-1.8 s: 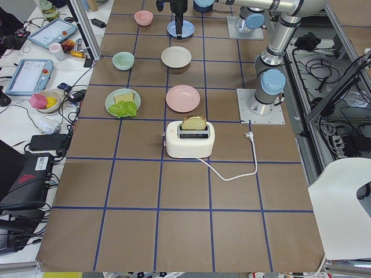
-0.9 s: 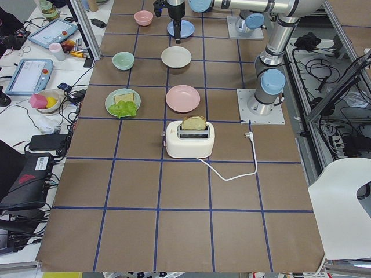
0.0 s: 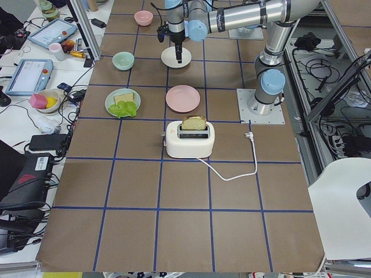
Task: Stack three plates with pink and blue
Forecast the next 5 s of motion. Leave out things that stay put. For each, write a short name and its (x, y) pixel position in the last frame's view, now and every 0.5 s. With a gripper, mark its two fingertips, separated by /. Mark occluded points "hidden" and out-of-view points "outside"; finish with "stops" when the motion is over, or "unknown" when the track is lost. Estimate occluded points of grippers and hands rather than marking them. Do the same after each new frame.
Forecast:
pink plate: (183, 98) (183, 98) (183, 98) (183, 98) (183, 98) (182, 99) (181, 99) (180, 98) (178, 95) (176, 84) (173, 71)
blue plate: (181, 29) (181, 29) (181, 29) (181, 29) (181, 29) (180, 27) (177, 23) (174, 19) (173, 17) hidden hidden
left gripper: (180, 63)/(180, 60) (180, 71)/(180, 68) (180, 79)/(180, 76) (180, 84)/(180, 81) (180, 87)/(180, 84) (180, 89)/(180, 86) (181, 89)/(181, 86) (180, 87)/(180, 86) (178, 83)/(178, 82) (175, 73)/(175, 71) (172, 61)/(172, 59)
right gripper: outside outside (180, 17)/(180, 14) (181, 19)/(181, 16) (181, 21)/(181, 19) (180, 21)/(180, 18) (177, 15)/(177, 13) (175, 10)/(175, 9) (174, 8)/(174, 7) stops

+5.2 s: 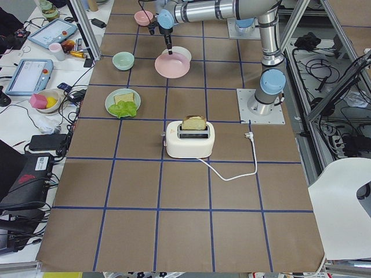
pink plate: (172, 65) (172, 57) (171, 48) (174, 50) (174, 52) (174, 53) (175, 54) stops
blue plate: hidden hidden (173, 15) (173, 15) (173, 15) (173, 15) (173, 15) (173, 15) (174, 19) (174, 25) (173, 32)
left gripper: (170, 54)/(170, 53) (170, 47)/(170, 45) (169, 40)/(169, 38) (171, 42)/(171, 40) (172, 44)/(172, 42) (172, 45)/(172, 43) (172, 45)/(171, 43) (172, 45)/(171, 42) (163, 36)/(163, 33) (155, 29)/(154, 26) (146, 28)/(147, 25)
right gripper: (174, 6)/(174, 5) (174, 6)/(174, 5) (174, 6)/(174, 5) (174, 6)/(174, 5) (174, 6)/(174, 5) (174, 6)/(174, 5) (174, 6)/(174, 5) (174, 6)/(174, 5) (175, 10)/(175, 9) (176, 15)/(176, 13) (176, 22)/(176, 20)

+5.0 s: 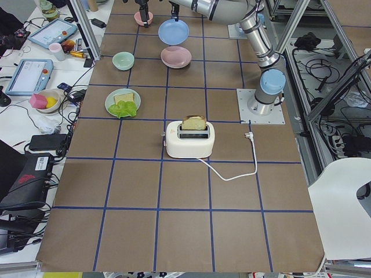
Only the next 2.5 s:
blue plate: (173, 32) (173, 39) (172, 45) (172, 49) (173, 50) (174, 52)
left gripper: (146, 28)/(147, 25) (147, 31)/(148, 29) (149, 35)/(150, 32) (156, 40)/(157, 37) (168, 45)/(168, 42) (179, 50)/(179, 47)
right gripper: (176, 21)/(176, 20) (176, 28)/(176, 26) (176, 35)/(176, 33) (177, 39)/(177, 37) (177, 41)/(177, 39) (177, 43)/(177, 42)

